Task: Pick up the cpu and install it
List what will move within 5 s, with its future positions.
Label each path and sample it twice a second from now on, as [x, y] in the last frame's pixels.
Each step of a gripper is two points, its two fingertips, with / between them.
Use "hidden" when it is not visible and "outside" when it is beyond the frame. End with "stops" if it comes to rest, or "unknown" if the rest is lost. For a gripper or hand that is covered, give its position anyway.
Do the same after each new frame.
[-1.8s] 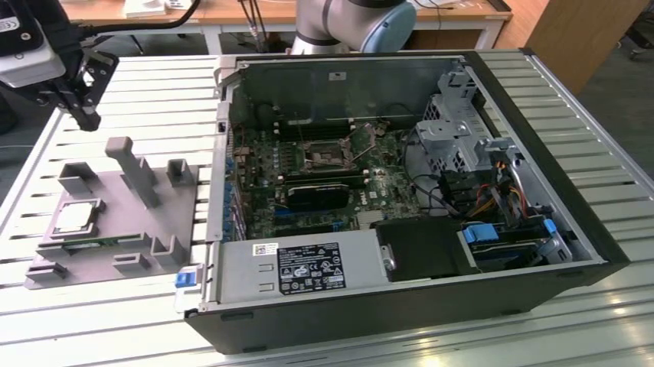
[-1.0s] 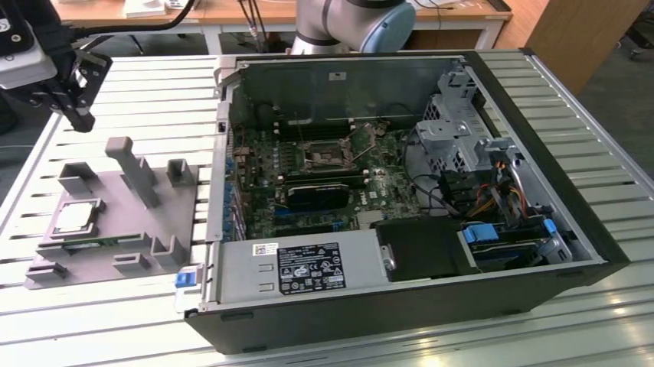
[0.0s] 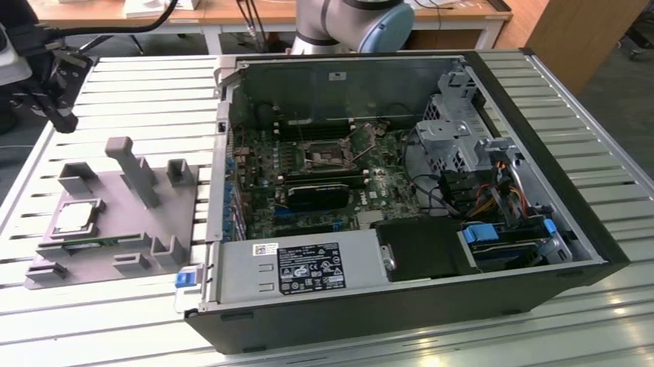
gripper: [75, 144]/[74, 144] [64, 148]/[64, 148] [52, 152]/[51, 152] [39, 153]/[39, 153] [30, 154]/[30, 154] [25, 155]/[24, 155] [22, 156]/[22, 156] [23, 158]/[23, 158] [24, 159]/[24, 159] [25, 162]/[25, 162] [31, 165]/[20, 166]

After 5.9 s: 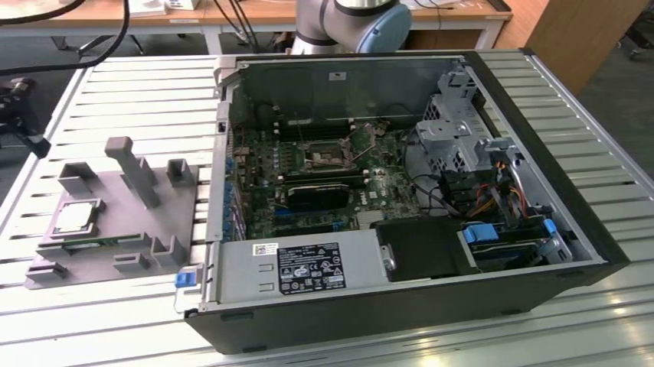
gripper: [49, 170]/[7, 171] [52, 174]/[5, 176] [54, 176]/[7, 178] [55, 177]/[9, 180] [56, 178]/[10, 181] [57, 179]/[11, 182] [58, 180]/[12, 183] [59, 181]/[14, 184] [60, 182]/[15, 185] stops

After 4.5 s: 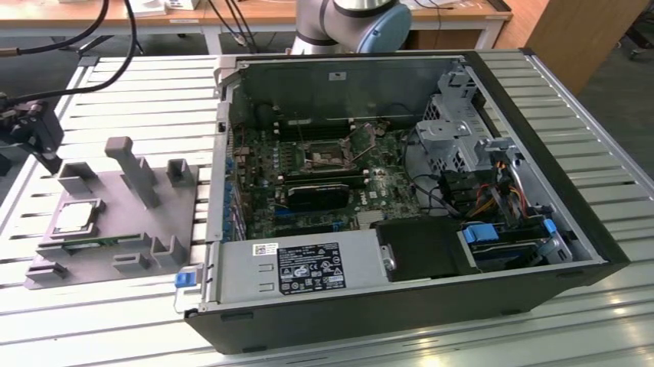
gripper: [61, 184]/[16, 187] [63, 186]/[18, 189] [65, 187]/[20, 190] [66, 190]/[22, 193] [69, 195]/[25, 198] [73, 199]/[30, 202] [77, 203]/[34, 206] [82, 205]/[35, 209] [83, 209]/[37, 212] [83, 211]/[37, 215] [86, 215]/[41, 219]

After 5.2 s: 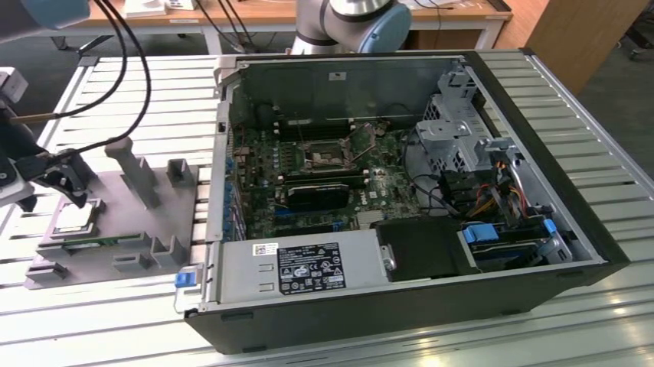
gripper: [87, 216]/[42, 220] [89, 218]/[45, 222] [92, 220]/[48, 225] [94, 221]/[51, 226] [96, 223]/[53, 227] [99, 226]/[56, 230] [98, 227]/[61, 231] [97, 228]/[64, 231] stops

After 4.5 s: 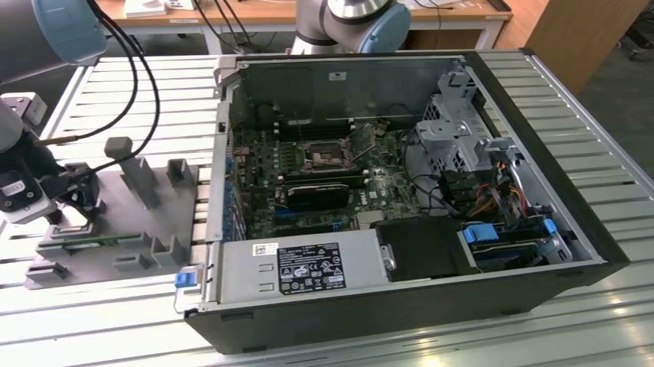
silver square CPU: [75, 217] [75, 217] [73, 216] [71, 213] [67, 210] [65, 208] [64, 206] stops
gripper: [97, 228]/[65, 231] [96, 228]/[66, 231] [95, 227]/[65, 230] [92, 225]/[62, 228] [90, 222]/[59, 225] [88, 221]/[58, 224] [87, 220]/[57, 223] stops

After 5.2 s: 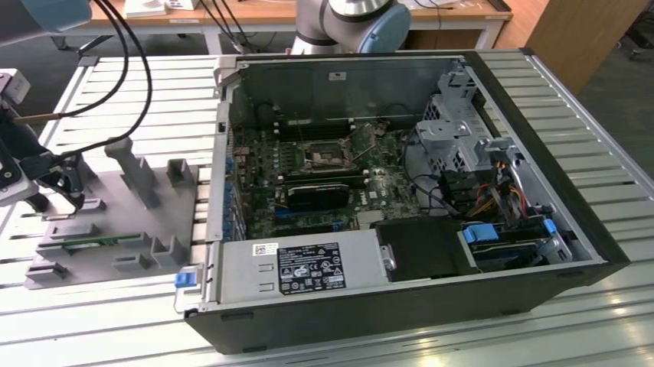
silver square CPU: [60, 204] [60, 204] [60, 203] [59, 203] [58, 202] [56, 201] [55, 200] [54, 198] [52, 197] stops
gripper: [84, 217]/[53, 220] [84, 216]/[52, 219] [83, 216]/[52, 219] [83, 215]/[52, 219] [82, 215]/[51, 218] [81, 214]/[50, 217] [80, 212]/[48, 215] [79, 211]/[47, 215] [78, 210]/[46, 213] stops

